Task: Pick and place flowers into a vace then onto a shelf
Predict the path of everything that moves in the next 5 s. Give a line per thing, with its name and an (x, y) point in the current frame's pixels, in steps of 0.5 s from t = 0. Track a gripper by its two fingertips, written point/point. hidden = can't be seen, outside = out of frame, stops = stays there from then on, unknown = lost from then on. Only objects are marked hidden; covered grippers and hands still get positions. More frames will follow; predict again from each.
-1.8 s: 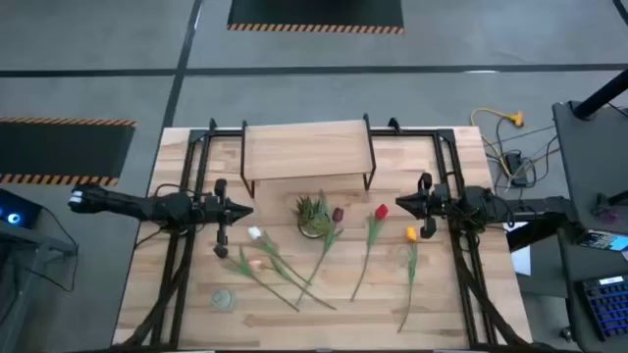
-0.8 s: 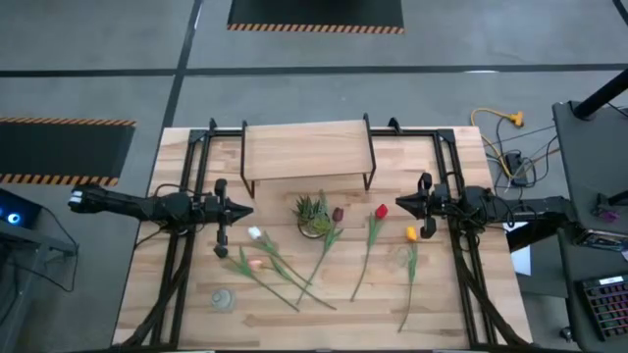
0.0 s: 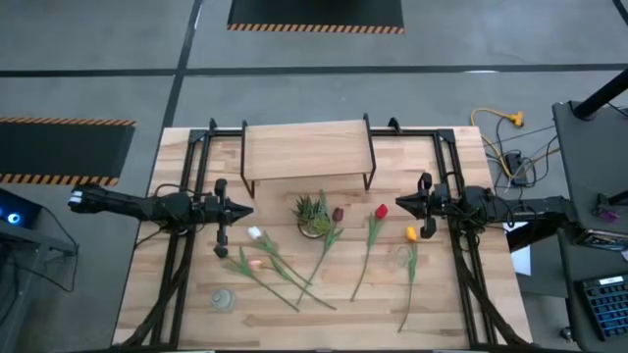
robot's right gripper: (395, 201)/(395, 200) (395, 201)/(395, 200) (395, 201)/(395, 200) (395, 202)/(395, 200) (395, 201)/(395, 200) (395, 201)/(395, 200) (395, 201)/(395, 200) (395, 201)/(395, 200) (395, 201)/(395, 200) (400, 199)/(400, 197) (414, 208)/(410, 196)

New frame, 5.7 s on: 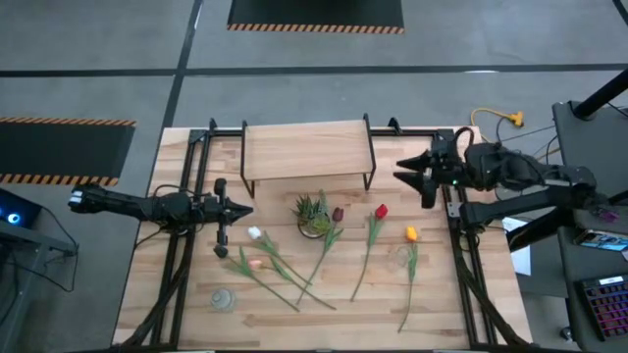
robot's right gripper: (393, 174)/(396, 165) (411, 179)/(418, 174) (423, 193)/(433, 190) (424, 222)/(433, 219) (433, 264)/(443, 260) (429, 276)/(438, 272) (422, 281)/(432, 277) (417, 282)/(426, 279) (407, 281)/(418, 276) stops

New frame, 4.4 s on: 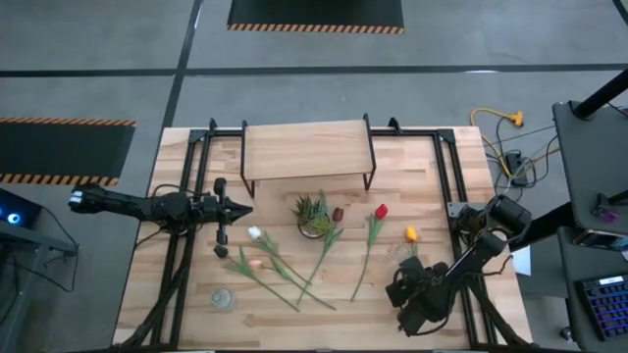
yellow tulip: (411, 272) (411, 272) (410, 273) (413, 275) (421, 272) (429, 265) (426, 256) (414, 241) (397, 222) (382, 185) (384, 201)
robot's right gripper: (406, 280)/(417, 275) (406, 282)/(415, 278) (410, 284)/(415, 282) (420, 290)/(421, 289) (430, 282)/(430, 282) (439, 275)/(440, 275) (433, 266)/(433, 265) (414, 245)/(415, 245) (389, 219)/(389, 219) (376, 175)/(376, 175) (359, 197)/(359, 196)

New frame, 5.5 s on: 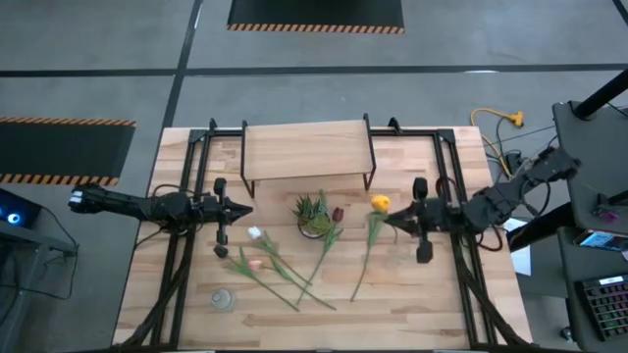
yellow tulip: (388, 223) (387, 229) (387, 235) (388, 238) (389, 242) (386, 246) stops
robot's right gripper: (382, 219)/(382, 219) (388, 232)/(388, 232) (384, 231)/(384, 231) (383, 235)/(383, 234) (386, 240)/(386, 240) (386, 245)/(386, 240) (393, 254)/(392, 240) (395, 242)/(395, 230) (398, 220)/(400, 212) (404, 265)/(401, 256) (420, 295)/(415, 289)

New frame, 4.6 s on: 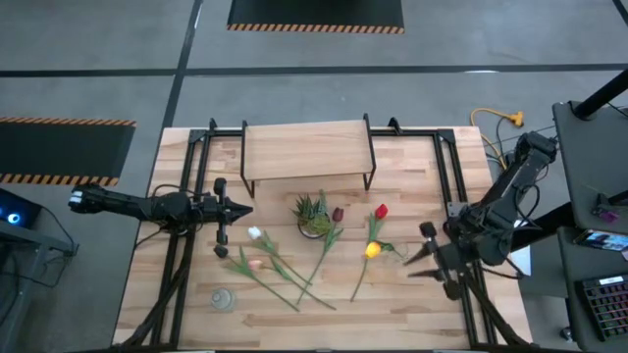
robot's right gripper: (407, 276)/(404, 267) (413, 287)/(409, 281) (398, 221)/(397, 215) (384, 202)/(384, 192) (379, 194)/(383, 181) (377, 174)/(384, 167) (372, 186)/(384, 180) (369, 192)/(385, 188) (370, 196)/(386, 192) (372, 205)/(388, 201) (373, 211)/(389, 205)

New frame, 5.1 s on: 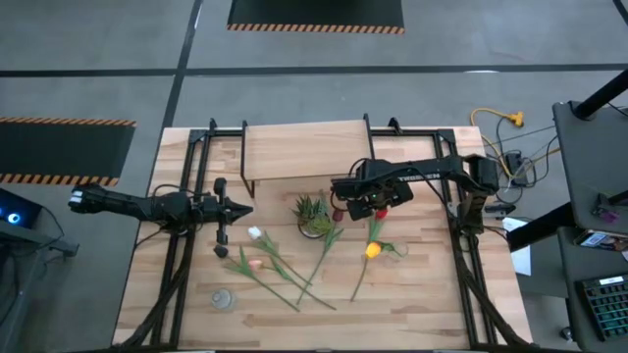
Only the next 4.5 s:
red tulip: (370, 246) (370, 246) (370, 246) (370, 246) (370, 246) (374, 247) (381, 249) (376, 245) (361, 232) (353, 220)
robot's right gripper: (374, 212)/(390, 207) (375, 217)/(390, 212) (373, 221)/(388, 216) (372, 226)/(386, 222) (370, 229)/(383, 225) (372, 229)/(378, 226) (374, 229)/(374, 229) (363, 224)/(363, 224) (348, 212)/(348, 212) (336, 202)/(336, 202)

